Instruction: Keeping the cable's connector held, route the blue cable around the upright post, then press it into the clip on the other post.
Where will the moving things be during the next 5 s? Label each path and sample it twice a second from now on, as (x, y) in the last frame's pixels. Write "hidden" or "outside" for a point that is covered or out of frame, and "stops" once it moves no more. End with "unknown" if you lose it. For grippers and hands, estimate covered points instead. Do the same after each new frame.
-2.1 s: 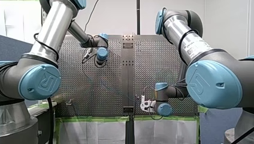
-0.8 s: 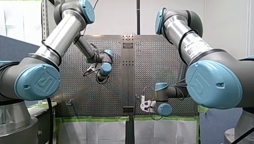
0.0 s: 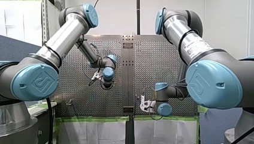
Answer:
robot's left gripper: (109, 85) (114, 91) (122, 94) (129, 103) (136, 104) (137, 101) (134, 99) (134, 99) (134, 99) (135, 98) (133, 100)

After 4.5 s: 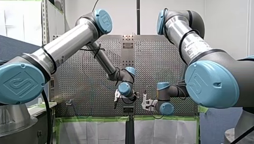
robot's right gripper: (152, 103) (154, 101) (157, 100) (159, 100) (161, 102) (161, 101) (161, 101) (160, 99) stops

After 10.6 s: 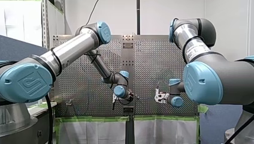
robot's left gripper: (132, 98) (131, 100) (130, 97) (130, 99) (132, 98) (133, 99) (144, 101) (147, 103) (143, 102) (133, 97) (134, 99)

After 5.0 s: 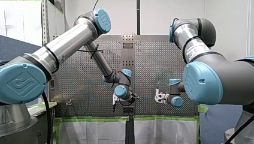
robot's left gripper: (134, 99) (134, 99) (133, 99) (131, 93) (125, 89) (120, 86) (116, 82) (116, 70) (115, 62) stops

